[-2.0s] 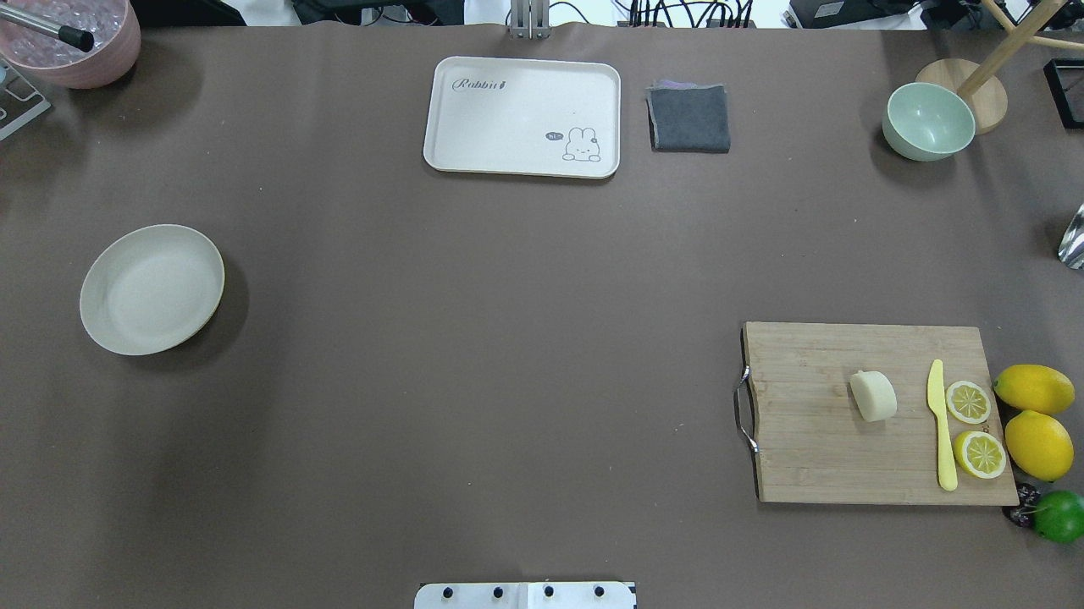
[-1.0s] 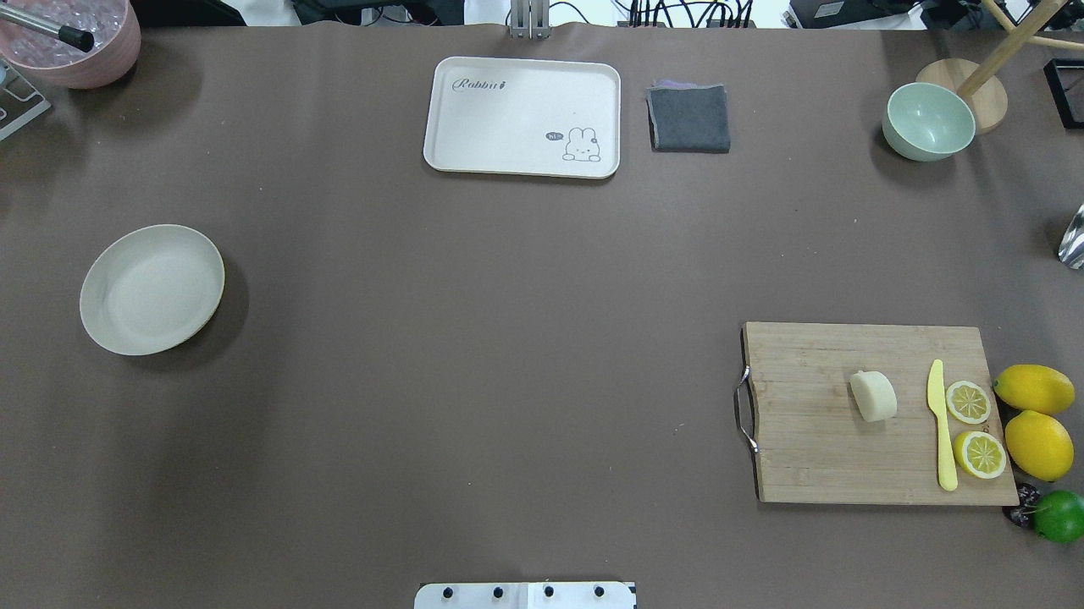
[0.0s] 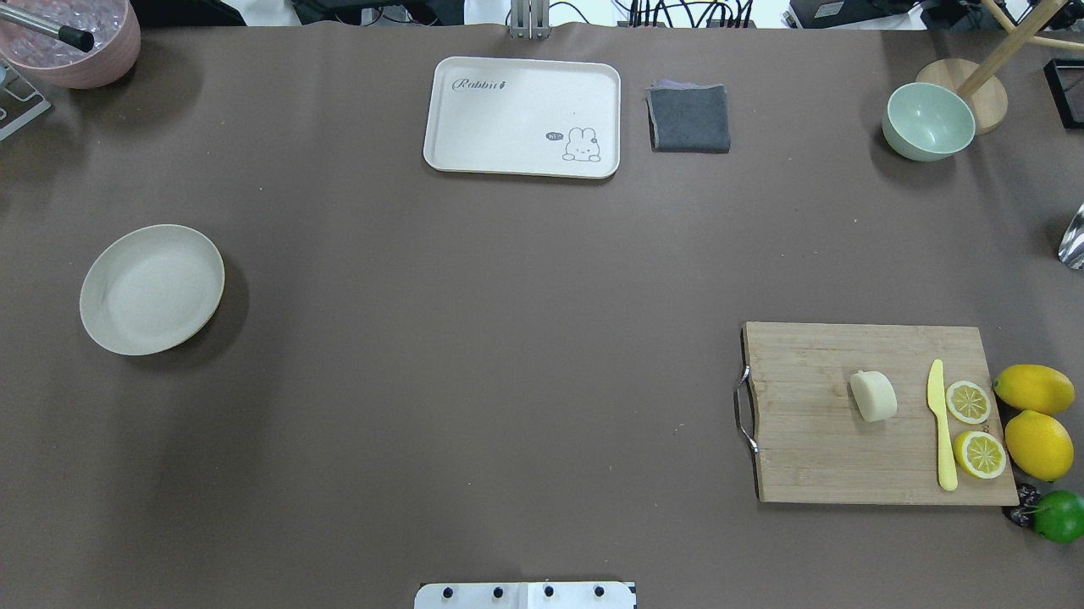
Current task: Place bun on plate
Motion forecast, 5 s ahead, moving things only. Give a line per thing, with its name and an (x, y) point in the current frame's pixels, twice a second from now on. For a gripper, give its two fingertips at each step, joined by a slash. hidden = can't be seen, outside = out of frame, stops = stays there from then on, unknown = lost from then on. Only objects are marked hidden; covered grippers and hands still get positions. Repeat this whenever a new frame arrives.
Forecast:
robot's left gripper: outside outside outside outside outside outside outside (20, 229)/(74, 238) (50, 249)/(101, 257) (78, 264)/(124, 273) (106, 272)/(111, 273)

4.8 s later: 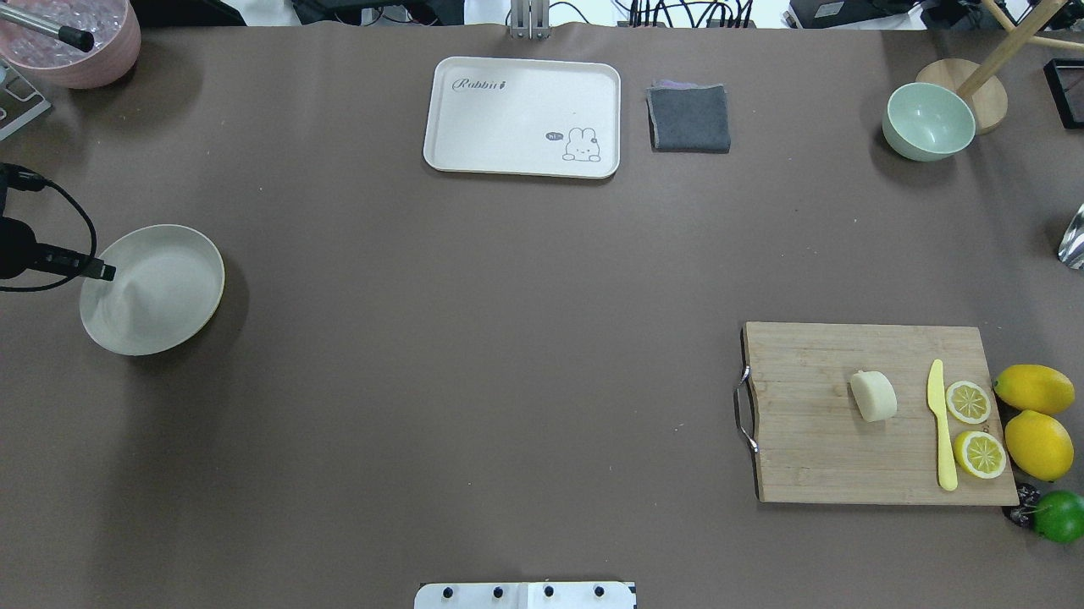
round cream plate: (152, 289) (159, 285) (175, 221) (227, 171) (358, 181) (429, 200) (469, 209) (476, 211) (474, 213) (475, 236) (487, 280)
robot's left gripper: (93, 269)/(121, 274) (108, 269)/(110, 269) (95, 212)/(97, 212) (164, 167)/(166, 167) (293, 187)/(295, 186) (361, 208)/(363, 207) (401, 221)/(403, 220) (402, 222)/(405, 221) (401, 222)/(403, 222) (400, 229)/(403, 228) (416, 288)/(419, 288)
robot's right gripper: outside outside outside (1057, 191)/outside (908, 229)/(973, 222) (838, 292)/(902, 285) (849, 353)/(909, 343) (841, 387)/(901, 376) (852, 394)/(904, 386) (861, 393)/(882, 390) (867, 375)/(873, 374)

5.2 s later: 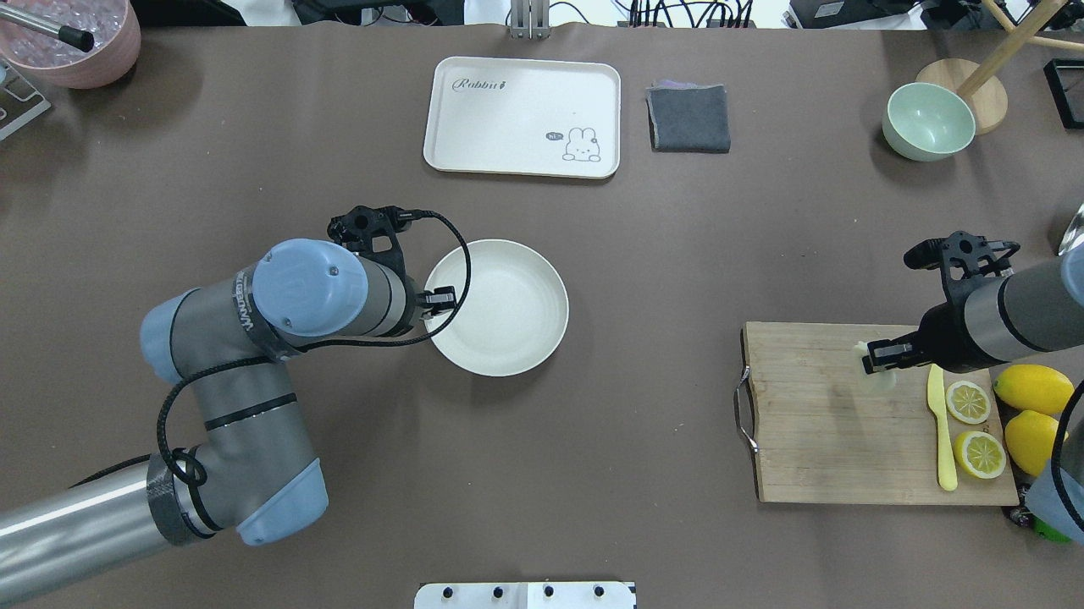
round cream plate: (496, 308) (525, 356) stops
white steamed bun: (877, 364) (851, 344) (770, 333) (648, 341) (568, 349) (529, 351) (514, 349) (499, 347) stops
robot's left gripper: (428, 311)/(430, 311) (455, 364)/(460, 363) (405, 316)/(453, 310) (298, 250)/(359, 253) (176, 197)/(238, 203) (144, 186)/(208, 192) (135, 184)/(199, 189) (135, 185)/(199, 190) (139, 186)/(202, 190) stops
robot's right gripper: (867, 366)/(872, 365) (847, 345)/(852, 345) (773, 321)/(778, 321) (637, 342)/(643, 342) (558, 354)/(563, 354) (522, 349)/(527, 348) (515, 353)/(527, 353) (495, 345)/(548, 343) (501, 343)/(565, 341) (528, 307)/(596, 309) (699, 247)/(771, 247)

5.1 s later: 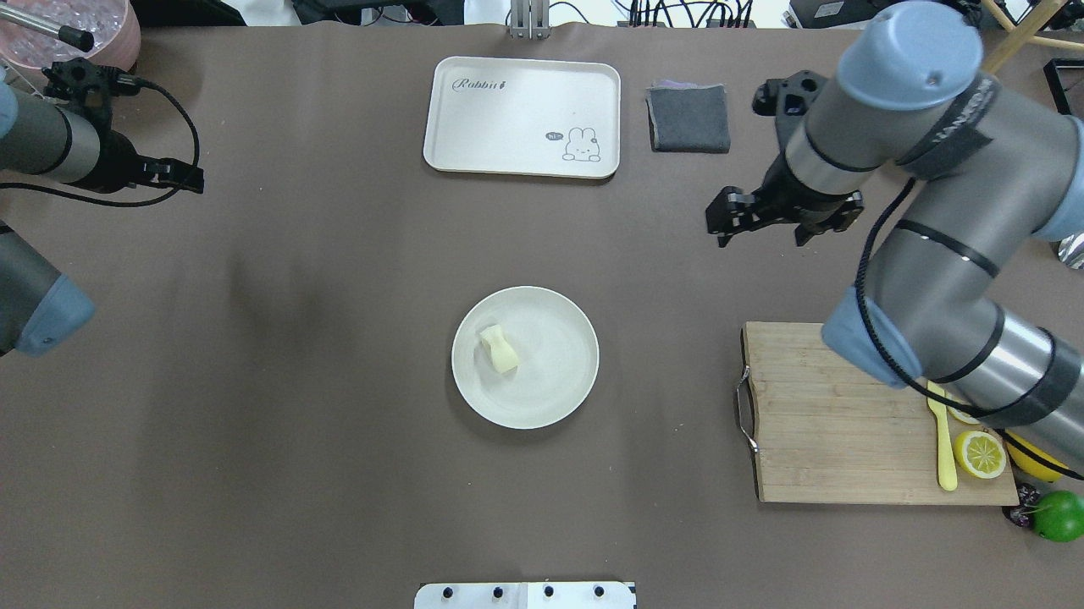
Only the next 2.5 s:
robot's left gripper: (141, 180)/(203, 186) (63, 150)/(128, 154) outside outside outside outside
robot's right gripper: (727, 240)/(798, 239) (985, 203)/(1058, 192) outside outside outside outside

